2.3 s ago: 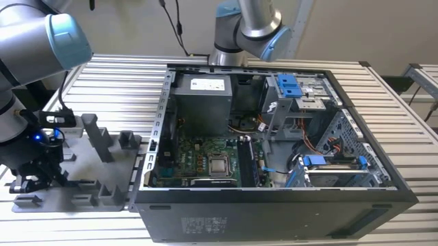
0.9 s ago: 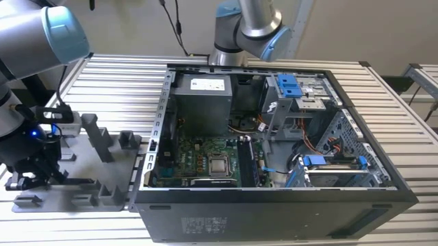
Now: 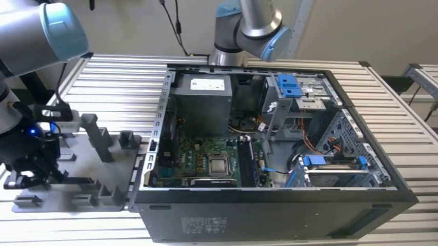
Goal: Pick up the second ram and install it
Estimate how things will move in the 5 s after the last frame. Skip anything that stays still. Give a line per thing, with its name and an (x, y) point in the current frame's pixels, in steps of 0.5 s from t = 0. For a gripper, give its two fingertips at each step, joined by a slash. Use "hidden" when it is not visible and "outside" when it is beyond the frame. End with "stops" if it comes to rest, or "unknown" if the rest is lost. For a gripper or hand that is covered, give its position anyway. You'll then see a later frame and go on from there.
RAM stick: (58, 180) (57, 179) (56, 178) (55, 177) (54, 176) (53, 175) (51, 174) (50, 173) (49, 171) (48, 170) (46, 169)
gripper: (60, 181)/(60, 183) (59, 180)/(58, 182) (58, 179)/(57, 181) (57, 178)/(56, 180) (55, 177)/(55, 179) (55, 176)/(54, 178) (53, 175)/(52, 177) (52, 174)/(51, 176) (51, 173)/(50, 175) stops

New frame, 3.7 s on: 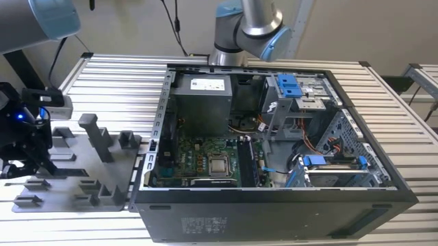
RAM stick: (50, 172) (49, 171) (47, 169) (46, 168) (44, 167) (43, 165) (42, 164) (40, 162) (38, 161) (37, 159) (35, 157)
gripper: (51, 174)/(51, 176) (50, 173)/(49, 175) (49, 172)/(48, 174) (47, 171)/(47, 173) (46, 170)/(45, 172) (44, 169)/(43, 170) (43, 167)/(42, 169) (41, 166)/(40, 168) (40, 165)/(39, 167) (38, 164)/(37, 166) (36, 162)/(35, 164)

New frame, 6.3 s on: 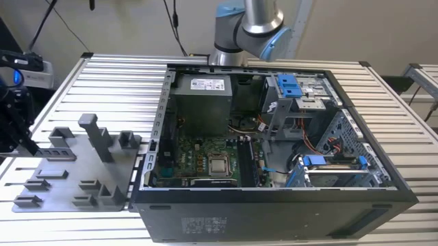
RAM stick: (30, 152) (28, 150) (26, 148) (23, 146) (21, 145) (18, 142) (16, 139) (13, 135) (10, 131) (5, 127) (3, 123)
gripper: (30, 158)/(29, 160) (28, 156)/(27, 158) (26, 155)/(25, 156) (24, 153)/(23, 155) (22, 151)/(21, 153) (19, 150)/(18, 152) (16, 147)/(15, 149) (11, 143)/(10, 146) (7, 140)/(6, 142) (2, 136)/(0, 138) outside

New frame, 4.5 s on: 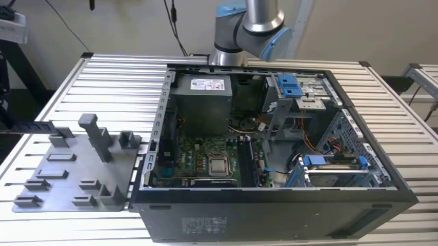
RAM stick: (5, 127) (3, 123) (1, 119) (0, 117) (1, 116) (1, 115) (2, 115) (10, 115) (17, 114) (25, 114) (33, 114)
gripper: (2, 136)/(0, 138) outside outside outside outside outside outside outside (8, 123)/(6, 126) (17, 123)/(15, 125) (25, 122)/(24, 124)

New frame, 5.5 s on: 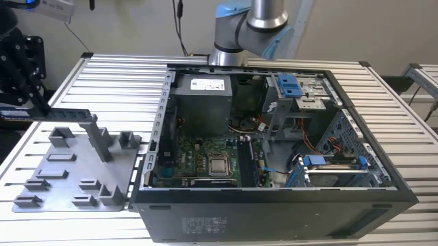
RAM stick: (42, 114) (50, 114) (57, 115) (66, 115) (77, 115) (89, 115) (101, 115) (113, 115) (124, 115) (134, 115) (144, 115)
gripper: (34, 122)/(33, 124) (42, 121)/(41, 123) (49, 121)/(48, 123) (57, 120)/(56, 122) (67, 120)/(66, 122) (80, 119)/(80, 121) (92, 118)/(92, 120) (105, 117)/(104, 119) (117, 116)/(117, 118) (129, 116)/(128, 118) (139, 115)/(138, 117)

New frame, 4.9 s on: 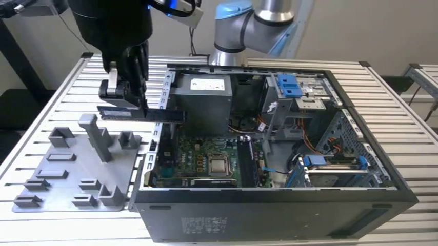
RAM stick: (142, 115) (153, 115) (163, 115) (174, 115) (185, 115) (197, 115) (209, 115) (221, 115) (233, 115) (245, 115) (255, 115)
gripper: (137, 115)/(136, 117) (147, 114)/(147, 116) (158, 114)/(157, 116) (168, 113)/(168, 115) (180, 112)/(180, 114) (193, 111)/(193, 113) (207, 111)/(207, 113) (220, 110)/(220, 112) (232, 109)/(233, 111) (245, 108)/(245, 110) (255, 108)/(255, 110)

